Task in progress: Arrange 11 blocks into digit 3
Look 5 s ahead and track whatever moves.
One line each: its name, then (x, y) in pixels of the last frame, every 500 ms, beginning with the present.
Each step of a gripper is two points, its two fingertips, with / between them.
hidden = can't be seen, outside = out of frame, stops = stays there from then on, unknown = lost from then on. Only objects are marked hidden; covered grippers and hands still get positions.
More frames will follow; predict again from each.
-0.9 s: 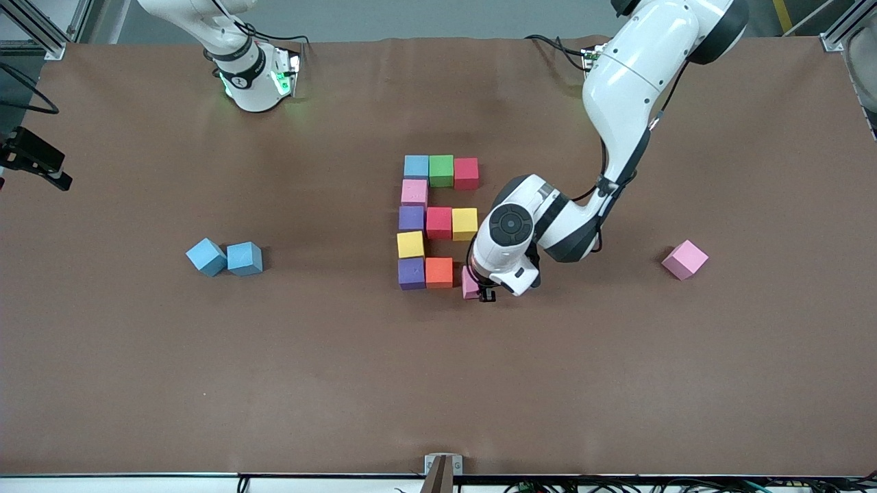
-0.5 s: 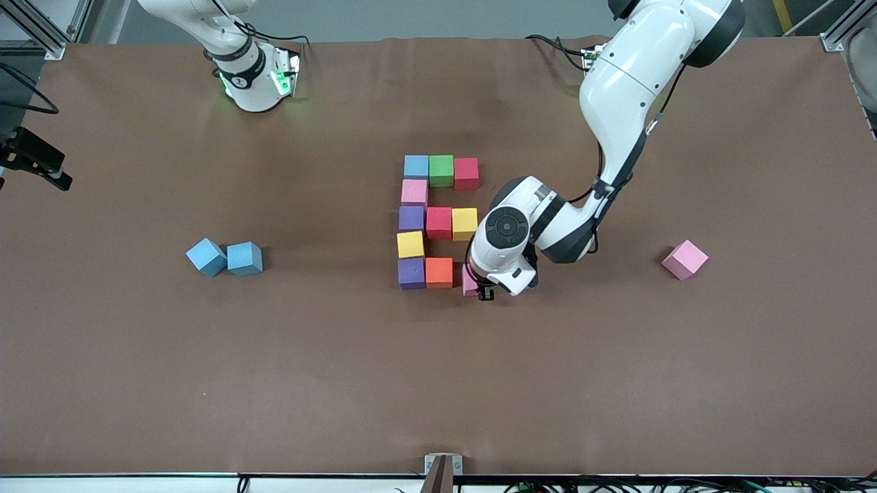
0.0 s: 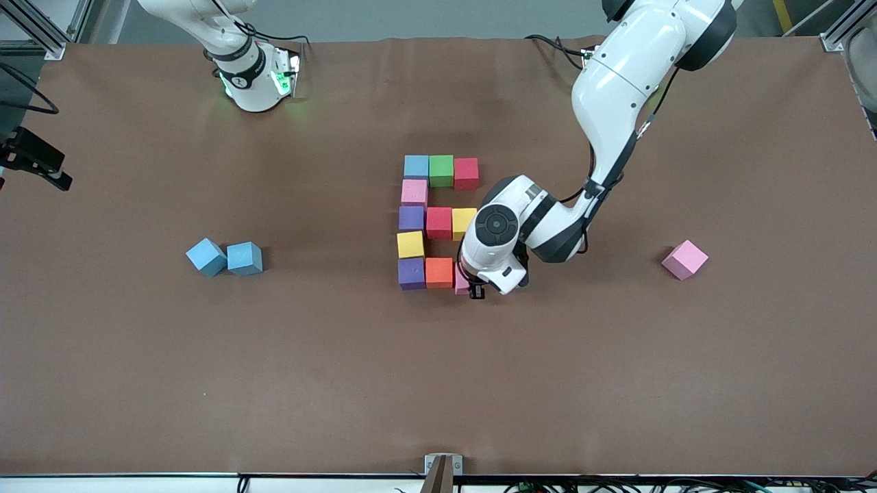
robot's left gripper: (473, 289)/(471, 268) (469, 287)/(468, 266) (469, 292)/(469, 258) (467, 298)/(468, 261) (505, 294)/(513, 254) (594, 291)/(617, 251) (698, 272)/(735, 238) (746, 228)/(797, 206) (761, 191)/(818, 179) (728, 184)/(784, 178) (721, 167)/(777, 162)

